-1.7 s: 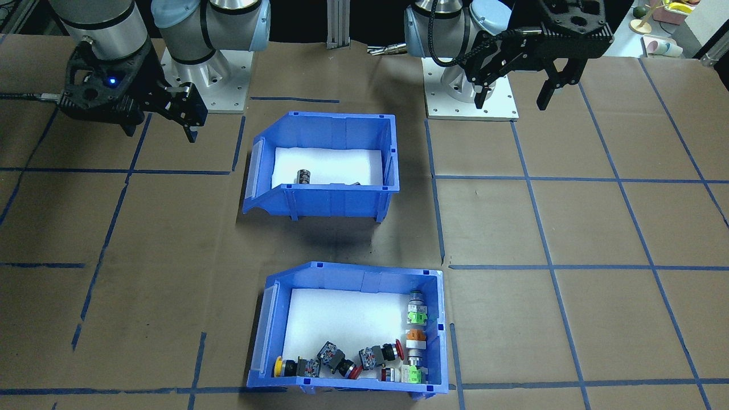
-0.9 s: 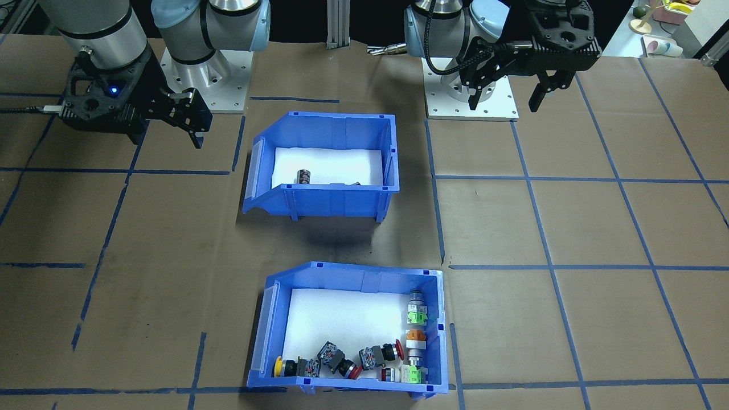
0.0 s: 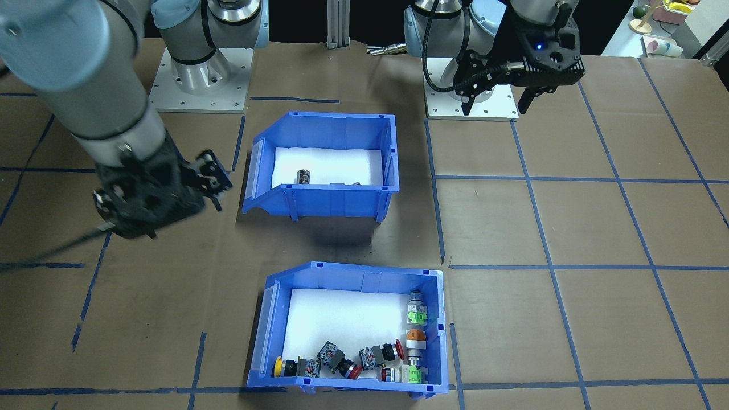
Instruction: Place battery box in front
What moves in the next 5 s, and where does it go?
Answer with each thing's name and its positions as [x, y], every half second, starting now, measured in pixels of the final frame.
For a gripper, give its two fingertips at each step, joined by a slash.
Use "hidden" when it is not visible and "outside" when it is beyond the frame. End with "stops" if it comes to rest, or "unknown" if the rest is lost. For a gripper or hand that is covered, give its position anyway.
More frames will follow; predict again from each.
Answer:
blue bin with black batteries: [323, 166] [323, 166] [323, 166] [323, 166] [323, 166] [323, 166] [323, 166] [326, 168] [338, 177] [387, 206] [421, 236]
blue bin with colorful push buttons: [350, 328] [350, 328] [350, 328] [350, 328] [350, 328] [349, 332] [349, 336] [279, 351] [180, 356] [108, 299] [51, 250]
left gripper: [154, 236]/[219, 208] [248, 257]/[289, 232] [342, 278]/[359, 255] [375, 291]/[382, 270] [381, 299]/[385, 281] [378, 301]/[380, 287] [374, 302]/[375, 294] [295, 320]/[297, 313] [179, 327]/[182, 319] [80, 262]/[83, 255] [4, 205]/[6, 200]
right gripper: [466, 114]/[522, 113] [443, 115]/[483, 110] [420, 116]/[444, 108] [395, 120]/[408, 109] [369, 126]/[374, 111] [358, 129]/[362, 117] [349, 132]/[351, 123] [342, 135]/[344, 128] [347, 143]/[349, 137] [388, 169]/[390, 163] [417, 197]/[420, 191]

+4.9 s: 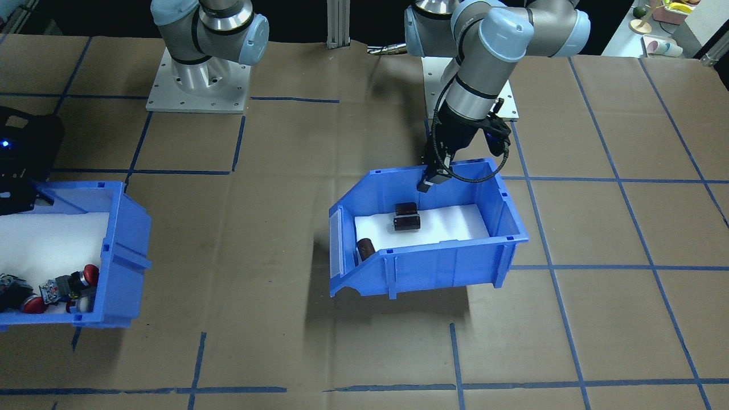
blue bin with black batteries: [426, 229] [398, 266] [371, 304] [345, 337] [337, 337] stops
blue bin with colorful push buttons: [49, 253] [61, 237] [73, 220] [87, 205] [108, 192] [158, 183] [209, 174] [257, 166] [272, 169] [286, 171] [298, 174]
left gripper: [0, 208]/[2, 203] [20, 192]/[22, 187] [40, 176]/[43, 170] [61, 160]/[64, 155] [89, 149]/[91, 143] [149, 141]/[151, 135] [211, 133]/[213, 128] [270, 127]/[271, 121] [284, 130]/[284, 124] [297, 134]/[298, 127] [309, 138]/[309, 131]
right gripper: [421, 190]/[424, 184] [400, 225]/[403, 218] [379, 259]/[382, 252] [359, 290]/[362, 282] [349, 291]/[355, 281] [384, 253]/[413, 243] [420, 214]/[475, 204] [455, 175]/[532, 166] [463, 149]/[535, 147] [471, 124]/[538, 127] [477, 106]/[541, 114]

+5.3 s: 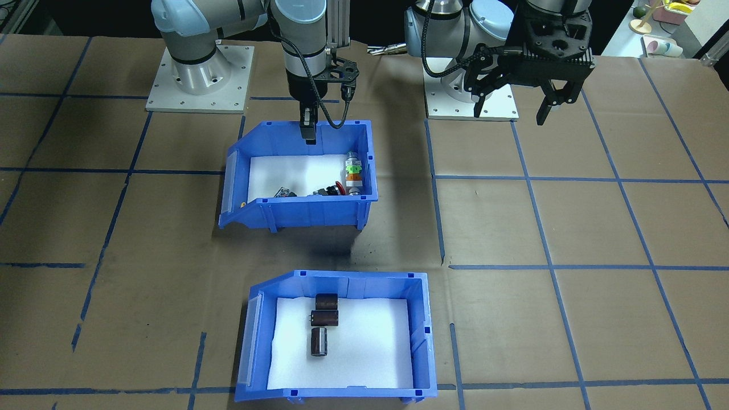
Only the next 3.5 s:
left gripper: [309, 143]/[309, 136] [300, 143]/[297, 128] [251, 149]/[269, 132] [169, 160]/[229, 144] [151, 163]/[218, 153] [147, 164]/[212, 162] [140, 163]/[205, 166] [132, 162]/[196, 165]

